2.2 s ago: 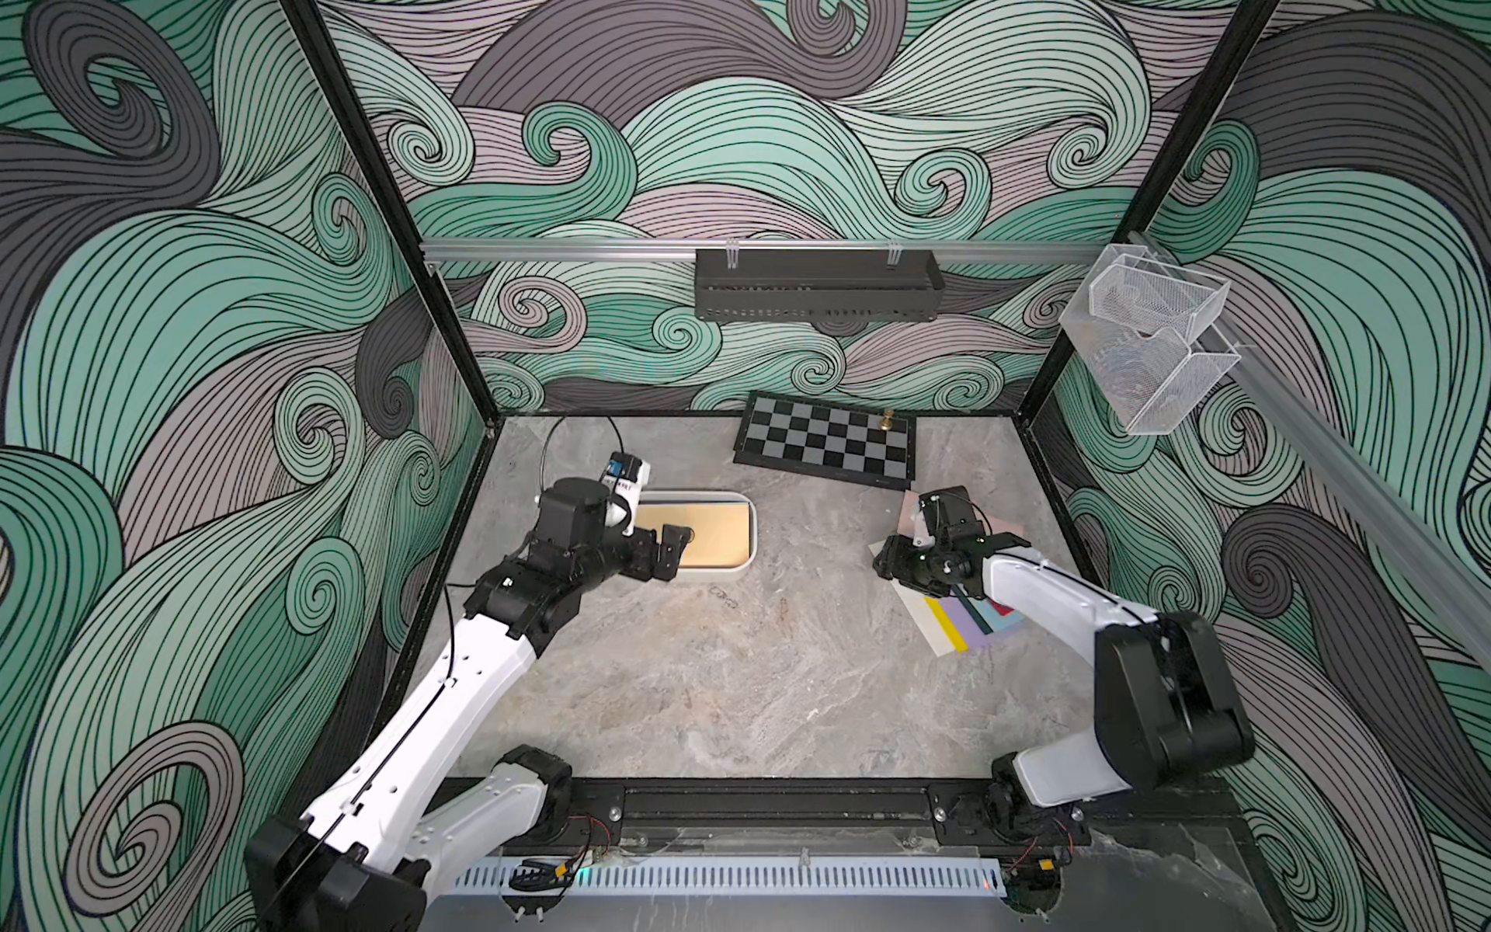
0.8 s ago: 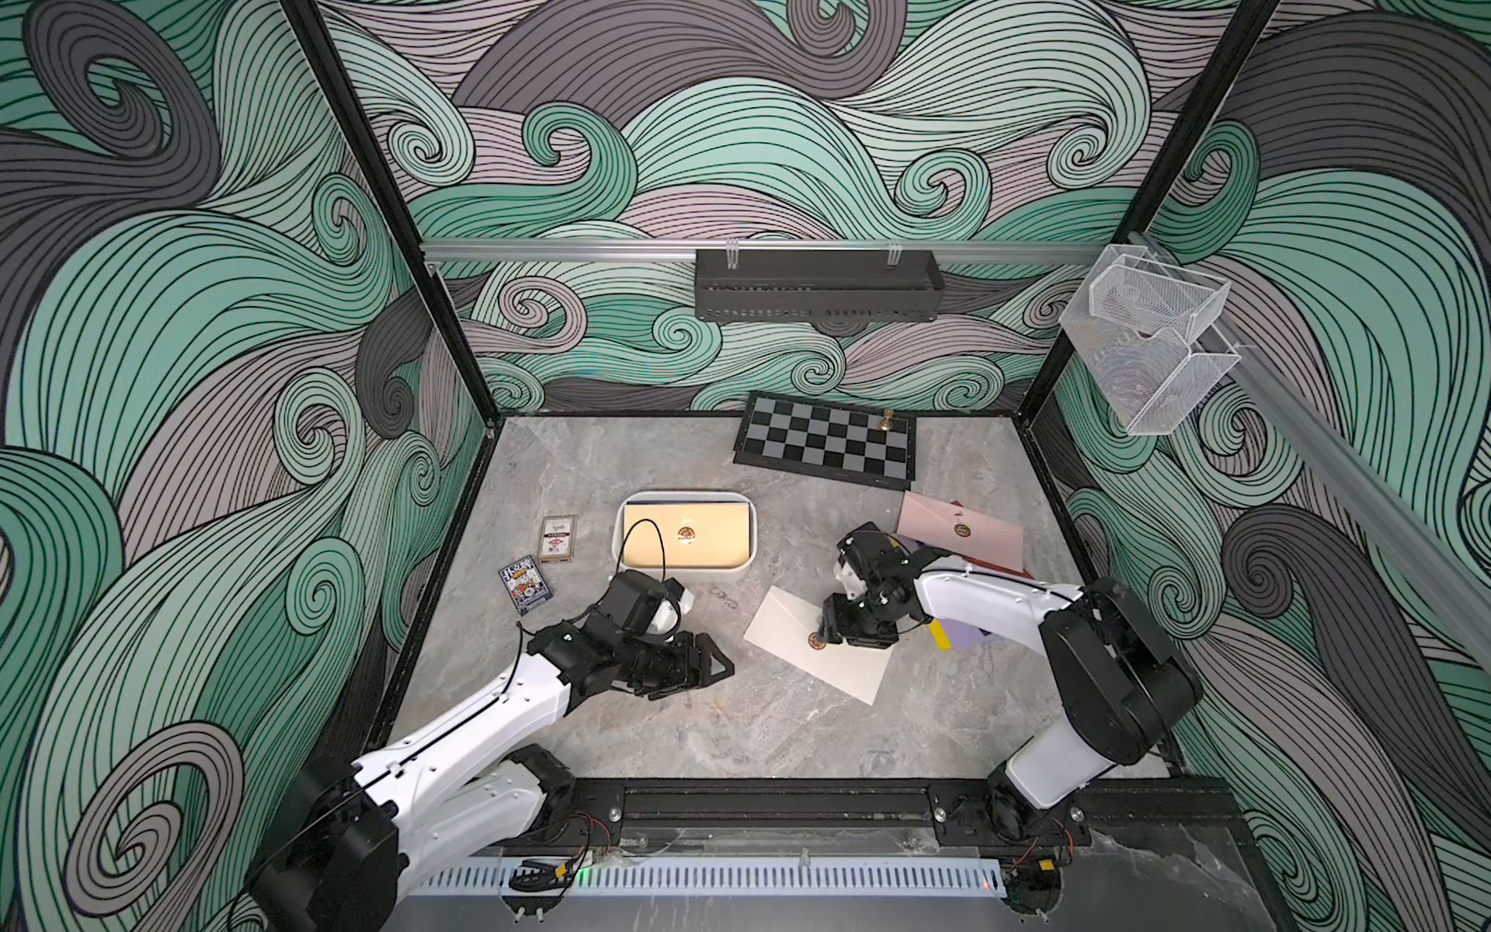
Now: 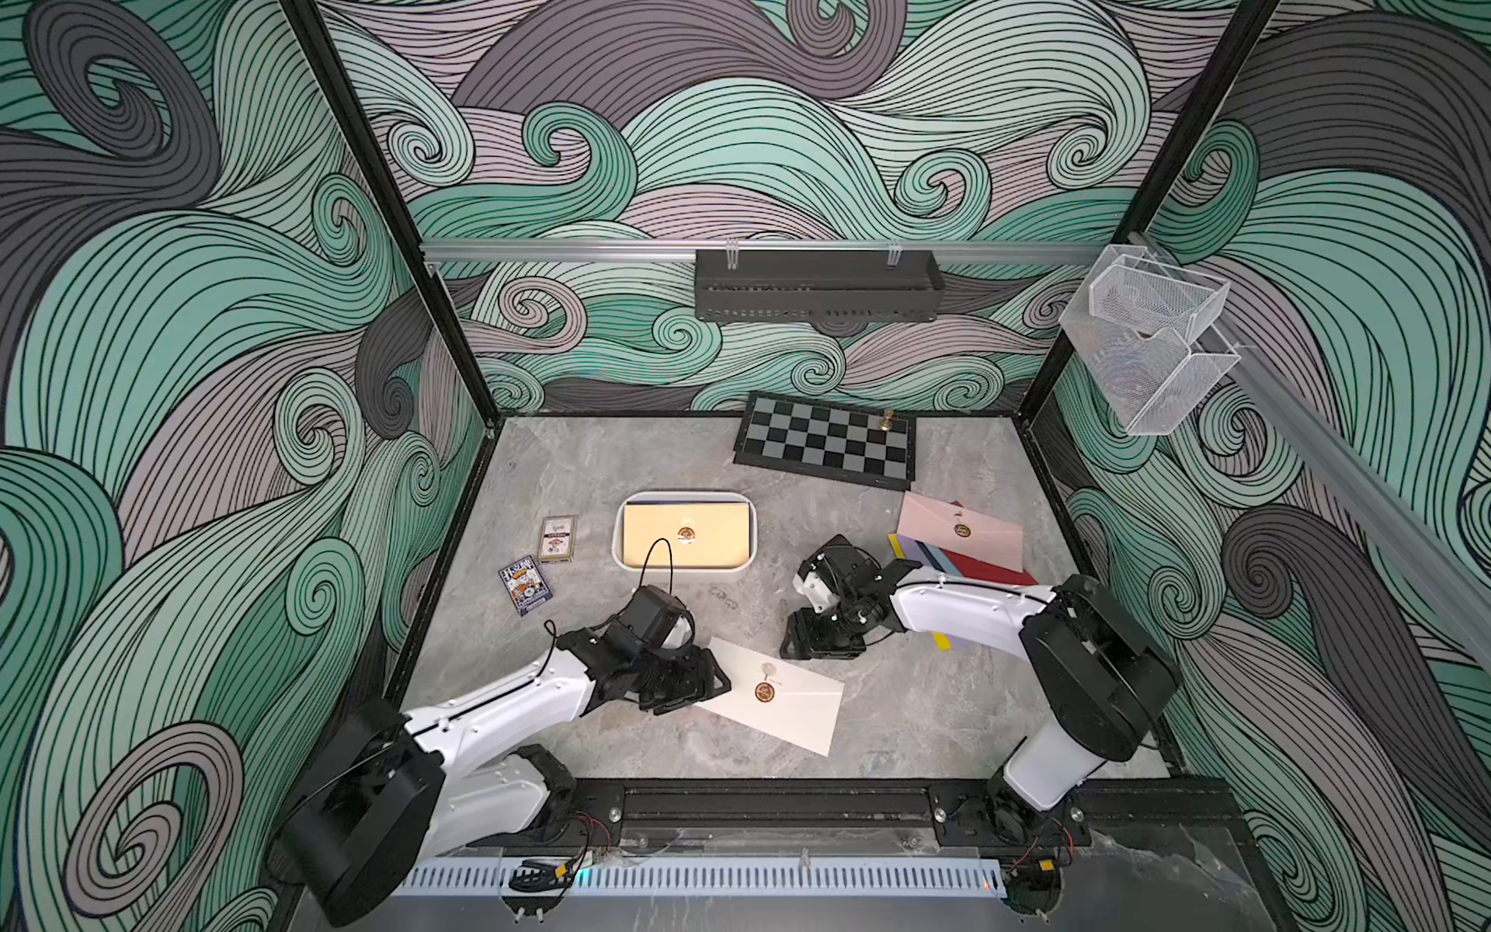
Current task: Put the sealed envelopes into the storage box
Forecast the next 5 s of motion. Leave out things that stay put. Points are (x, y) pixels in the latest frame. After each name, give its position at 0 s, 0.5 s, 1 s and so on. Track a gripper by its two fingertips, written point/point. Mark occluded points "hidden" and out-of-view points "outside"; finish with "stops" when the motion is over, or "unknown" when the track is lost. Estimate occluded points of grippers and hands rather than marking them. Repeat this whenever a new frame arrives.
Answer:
white sealed envelope: (771, 694) (769, 697) (767, 699) (770, 698) (773, 697) (776, 697) (767, 690) (761, 687) (767, 681) (772, 643) (776, 638)
robot's left gripper: (699, 697)/(730, 687) (694, 729)/(722, 716) (716, 664)/(748, 651) (721, 700)/(750, 688) (732, 699)/(760, 686) (723, 694)/(752, 679) (720, 640)/(748, 623) (728, 641)/(753, 628) (747, 650)/(748, 650) (753, 600)/(755, 601) (751, 601)/(753, 601)
robot's right gripper: (785, 657)/(813, 656) (778, 659)/(805, 658) (780, 698)/(806, 700) (776, 679)/(803, 682) (766, 678)/(790, 684) (788, 663)/(817, 663) (775, 663)/(804, 663) (763, 649)/(788, 654) (767, 647)/(789, 653) (793, 624)/(804, 615) (798, 640)/(798, 639)

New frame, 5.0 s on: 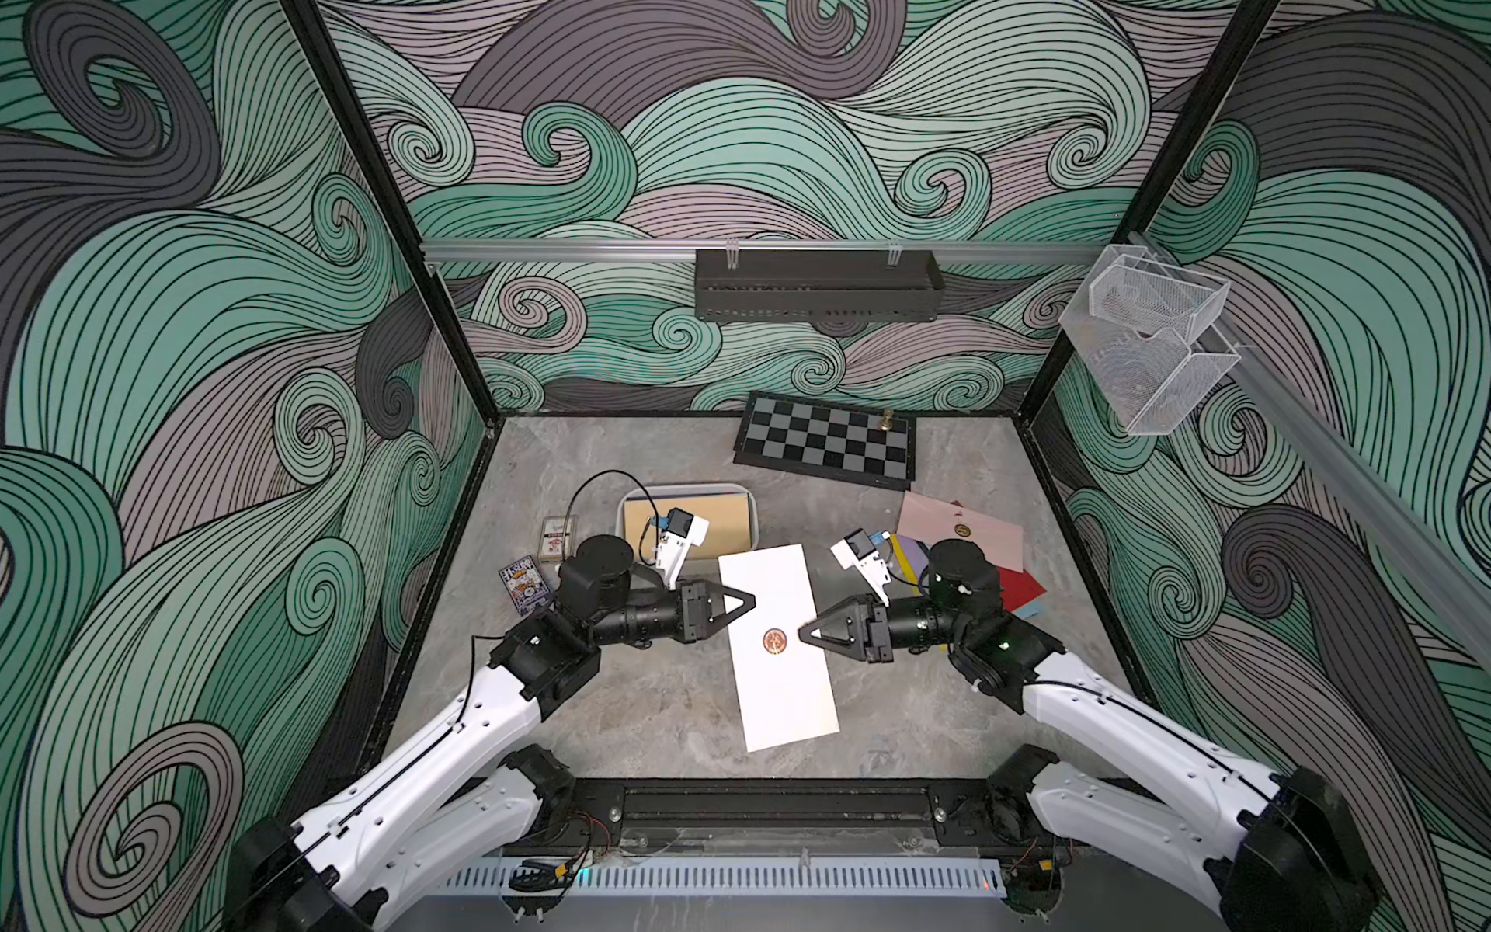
white sealed envelope: (778, 645) (753, 543) (709, 503) (690, 503) (690, 519) stops
robot's left gripper: (751, 601)/(753, 601) (620, 595)/(671, 584) (595, 610)/(651, 604) (600, 610)/(655, 606) (601, 610)/(656, 607) (603, 611)/(657, 608) (606, 611)/(660, 609) (609, 613)/(663, 610) (625, 619)/(678, 616) stops
robot's right gripper: (798, 641)/(798, 639) (775, 549)/(775, 549) (700, 492)/(700, 492) (703, 509)/(703, 509) (698, 533)/(698, 533) (691, 531)/(690, 519) (683, 512)/(684, 499) (728, 471)/(742, 457) (904, 559)/(926, 564) (909, 580)/(933, 589) (926, 550)/(950, 561)

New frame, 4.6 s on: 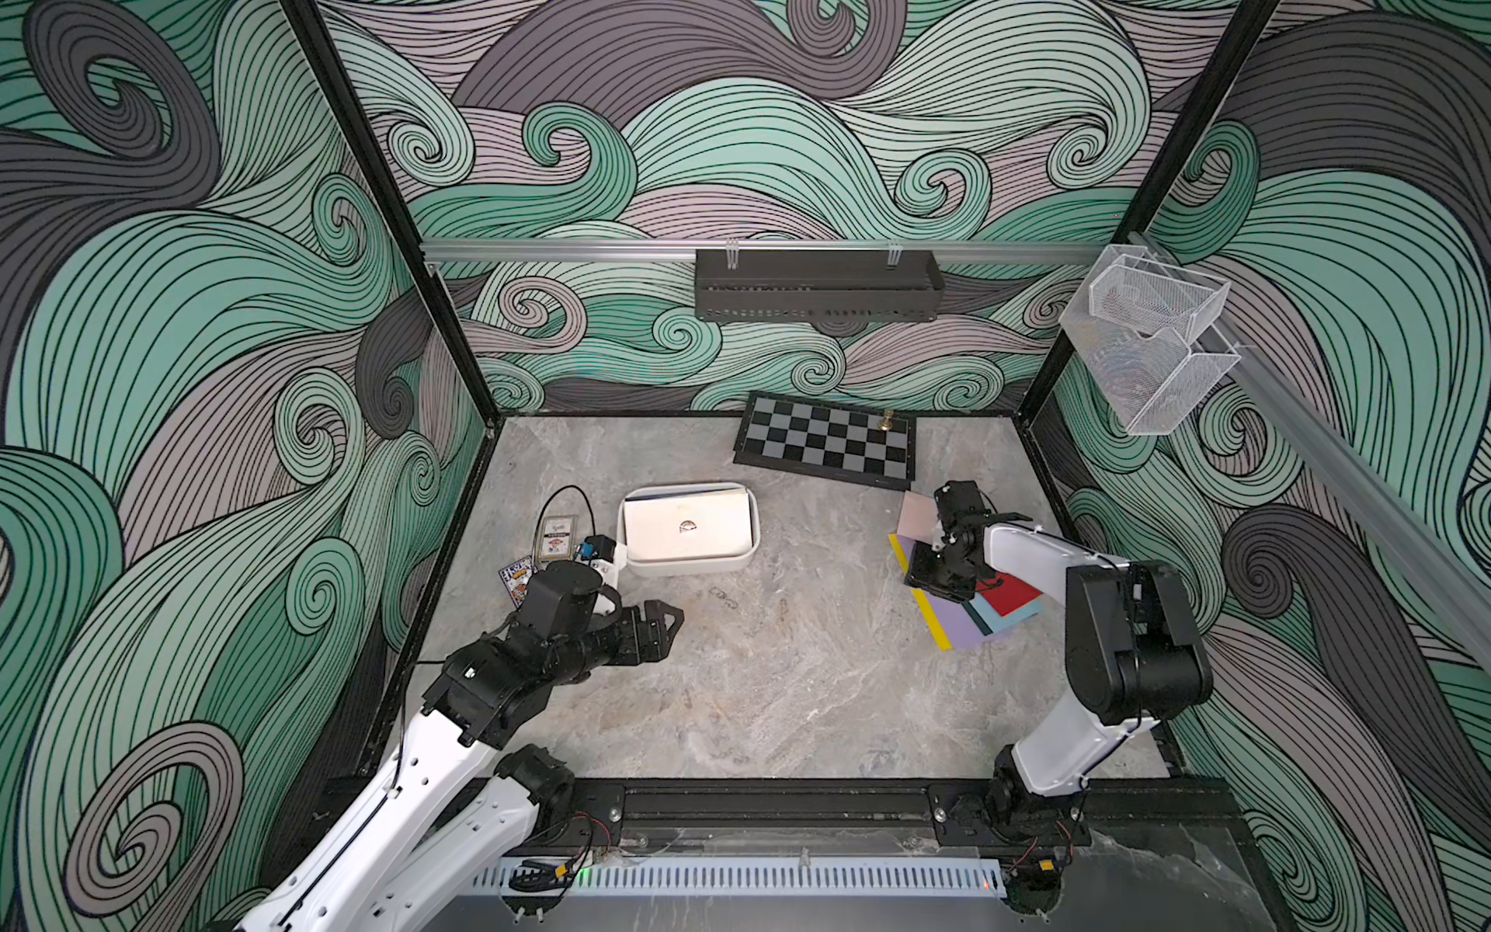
pink sealed envelope: (960, 531) (960, 531) (958, 531) (909, 566) (856, 603) (809, 641) (721, 714) (718, 720) (720, 717) (726, 709) (725, 699)
red sealed envelope: (978, 571) (978, 571) (978, 571) (976, 568) (974, 564) (920, 591) (829, 636) stops
light blue sealed envelope: (974, 582) (974, 582) (974, 582) (973, 580) (972, 578) (920, 606) (832, 659) stops
lavender envelope: (951, 592) (951, 592) (951, 592) (948, 591) (946, 590) (900, 623) (818, 685) stops
yellow envelope: (939, 592) (939, 592) (939, 592) (936, 592) (932, 592) (889, 626) (808, 690) stops
robot's left gripper: (631, 618)/(682, 616) (633, 619)/(684, 617) (634, 617)/(684, 615) (637, 619)/(687, 618) (639, 620)/(689, 619) (642, 620)/(691, 618) (660, 644)/(703, 639) (657, 711)/(688, 694) (672, 748)/(702, 728) (682, 710)/(715, 691) (690, 698)/(721, 679)
robot's right gripper: (909, 582)/(933, 591) (939, 524)/(963, 536) (958, 534)/(981, 548) (848, 606)/(874, 614) (942, 525)/(967, 540) (883, 580)/(908, 592) (809, 617)/(836, 622) (754, 687)/(782, 681) (732, 699)/(759, 691) (730, 702)/(757, 698) (719, 685)/(741, 688)

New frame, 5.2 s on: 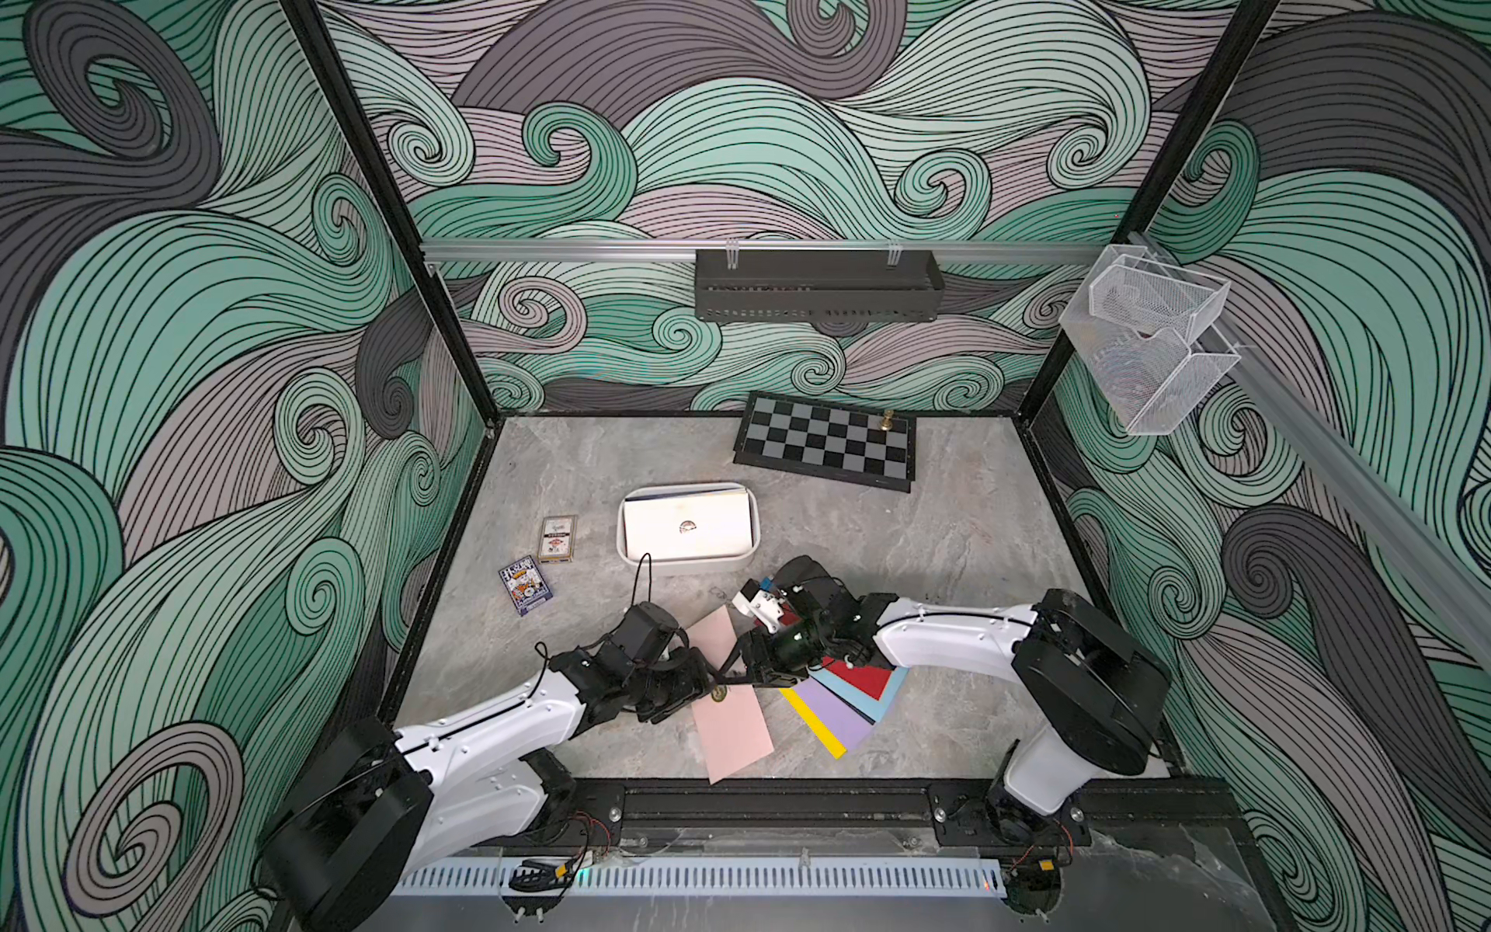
pink sealed envelope: (724, 694) (722, 692) (741, 648) (711, 523) (697, 489) (693, 515) stops
robot's left gripper: (690, 697)/(721, 679) (699, 665)/(723, 646) (711, 642)/(735, 632) (667, 646)/(700, 633) (649, 654)/(686, 640) (649, 654)/(687, 640) (651, 655)/(690, 641) (652, 654)/(690, 641) (678, 671)/(712, 654) (717, 702)/(748, 687) (756, 694)/(784, 682)
robot's right gripper: (721, 683)/(738, 685) (743, 682)/(743, 682) (763, 645)/(763, 645) (739, 523)/(739, 523) (716, 493)/(716, 493) (705, 521)/(705, 521) (700, 526)/(699, 518) (691, 513)/(693, 504) (823, 555)/(842, 550) (845, 616)/(868, 618) (832, 634)/(856, 637)

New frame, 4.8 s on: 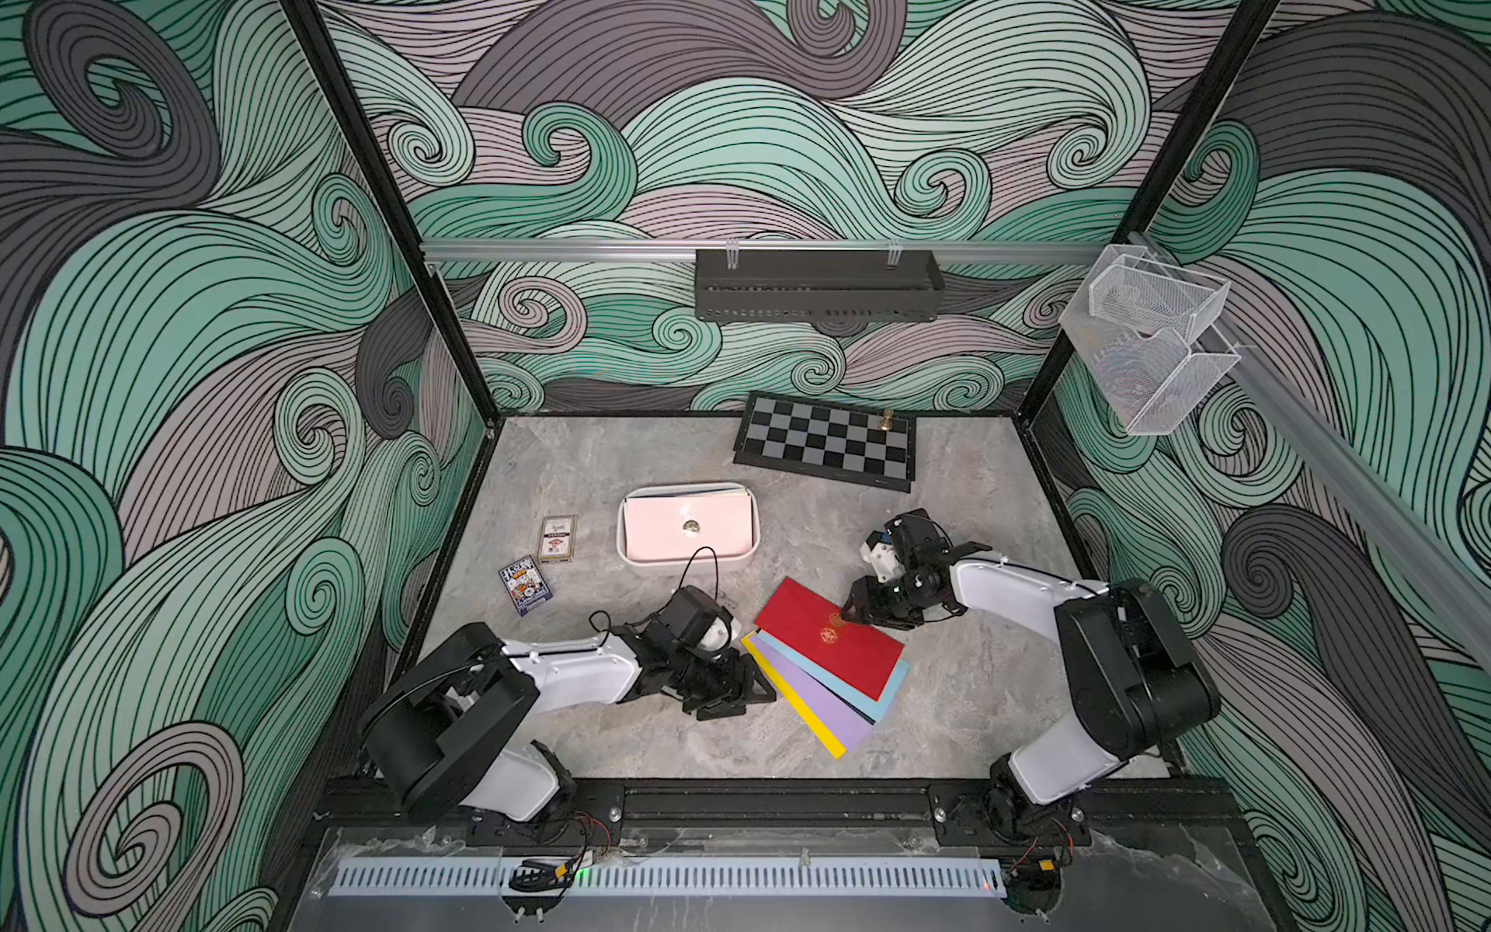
red sealed envelope: (829, 636) (804, 651) stops
light blue sealed envelope: (832, 659) (810, 671) stops
robot's left gripper: (744, 709)/(774, 697) (757, 678)/(784, 668) (757, 676)/(779, 668) stops
robot's right gripper: (844, 617)/(869, 621) (813, 667)/(835, 671) (802, 647)/(822, 652) (814, 641)/(838, 641) (797, 633)/(817, 634) (797, 630)/(817, 630) (810, 637)/(833, 636) (822, 682)/(843, 683) stops

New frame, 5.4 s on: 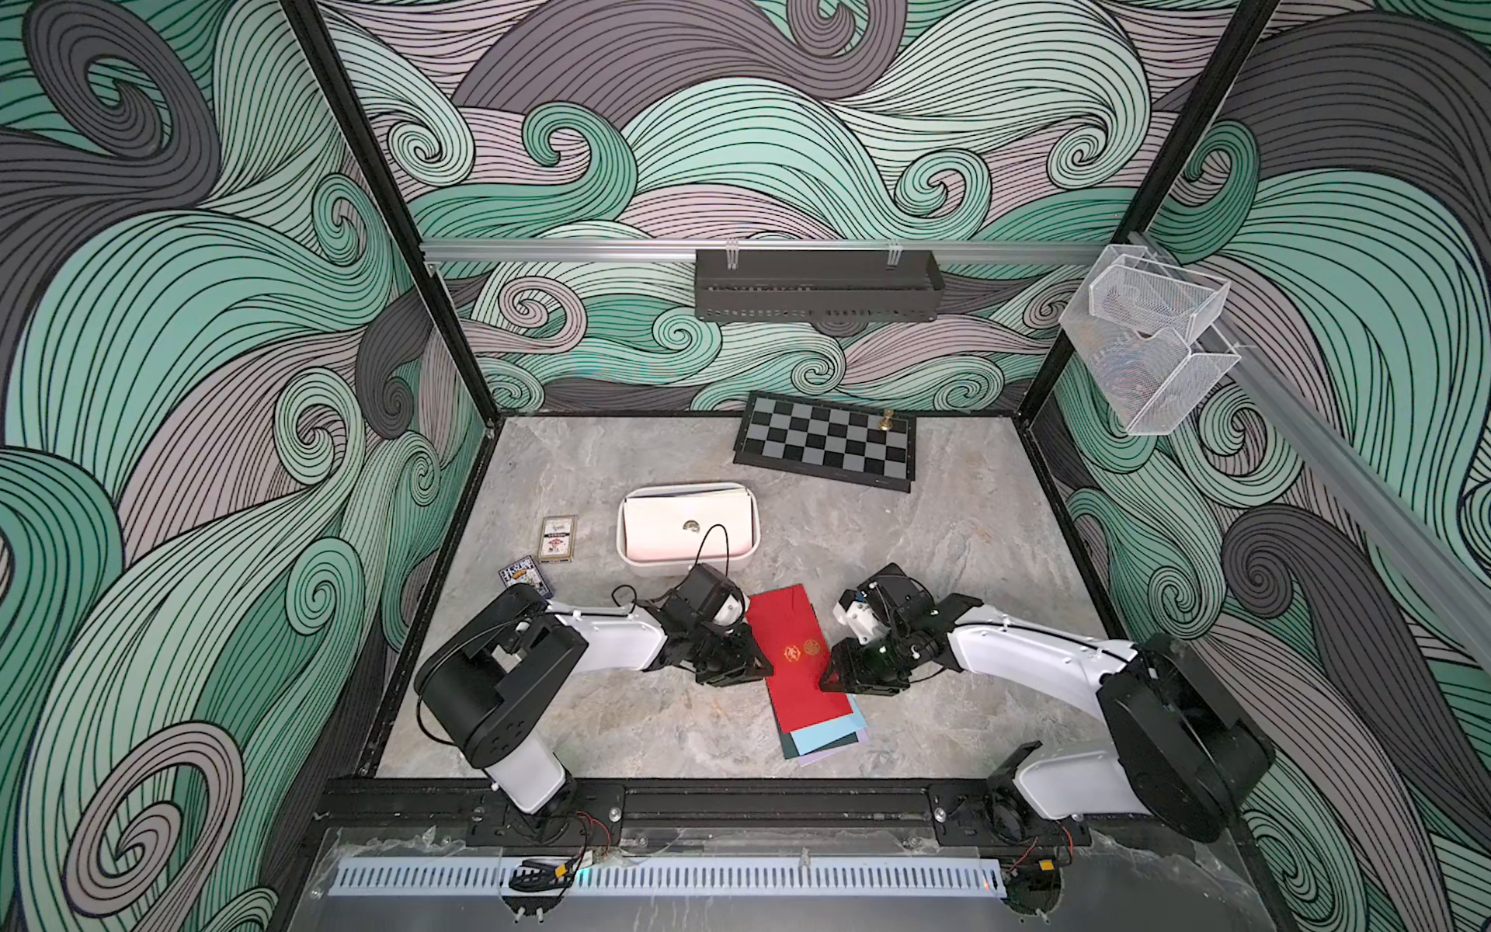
red sealed envelope: (799, 657) (794, 652) (790, 643) (763, 562) (702, 511) (684, 518) stops
robot's left gripper: (762, 676)/(773, 672) (762, 676)/(773, 672) (760, 677)/(773, 672) (697, 650)/(718, 642) (666, 692)/(689, 683) (666, 694)/(689, 685) (667, 698)/(691, 688) (668, 698)/(693, 688) (668, 699)/(693, 688) (684, 692)/(707, 681) (749, 680)/(767, 674)
robot's right gripper: (822, 689)/(846, 690) (806, 678)/(826, 681) (802, 661)/(804, 661) (788, 563)/(789, 563) (731, 501)/(731, 500) (715, 534)/(715, 534) (720, 535)/(720, 535) (716, 541)/(714, 522) (716, 500)/(720, 478) (792, 519)/(810, 505) (838, 666)/(859, 663)

